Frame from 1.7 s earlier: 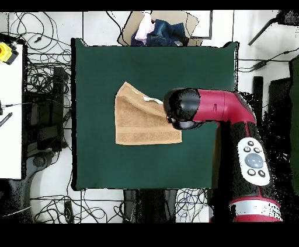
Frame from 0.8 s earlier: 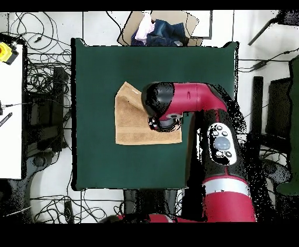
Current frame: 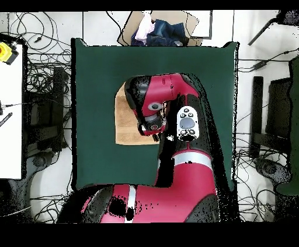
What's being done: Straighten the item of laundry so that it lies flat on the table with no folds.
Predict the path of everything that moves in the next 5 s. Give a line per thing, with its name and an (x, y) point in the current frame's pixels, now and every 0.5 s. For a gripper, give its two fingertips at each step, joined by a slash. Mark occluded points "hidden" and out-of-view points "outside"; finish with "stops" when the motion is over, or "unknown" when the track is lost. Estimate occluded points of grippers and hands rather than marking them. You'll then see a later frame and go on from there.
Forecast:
gripper: (159, 140)/(159, 140) (165, 131)/(165, 131) (174, 110)/(174, 110) (177, 100)/(177, 100) (179, 113)/(179, 113) (182, 153)/(182, 153) (187, 153)/(187, 153) (188, 147)/(188, 147) (177, 146)/(177, 146) (166, 142)/(166, 142) (164, 137)/(164, 137)

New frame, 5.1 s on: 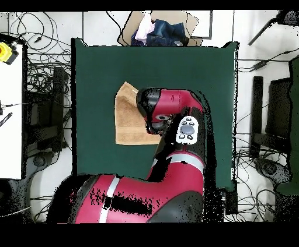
tan towel: (146, 120) (146, 120) (146, 120) (146, 119) (147, 115) (148, 113) stops
gripper: (164, 135)/(164, 135) (164, 124)/(164, 124) (162, 118)/(162, 118) (163, 114)/(163, 114) (168, 94)/(168, 94) (172, 71)/(172, 71) (167, 67)/(167, 67) (155, 104)/(155, 104) (155, 136)/(155, 136) (164, 124)/(164, 124) (166, 120)/(166, 120)

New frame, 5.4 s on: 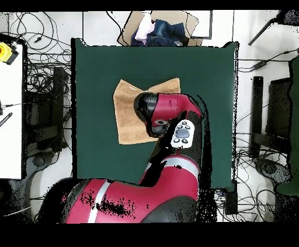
gripper: (166, 135)/(166, 135) (164, 144)/(164, 144) (165, 141)/(165, 141) (170, 130)/(170, 130) (175, 119)/(175, 119) (175, 115)/(175, 115) (169, 114)/(169, 114) (163, 111)/(163, 111) (164, 111)/(164, 111) (165, 112)/(165, 112) (163, 116)/(163, 116)

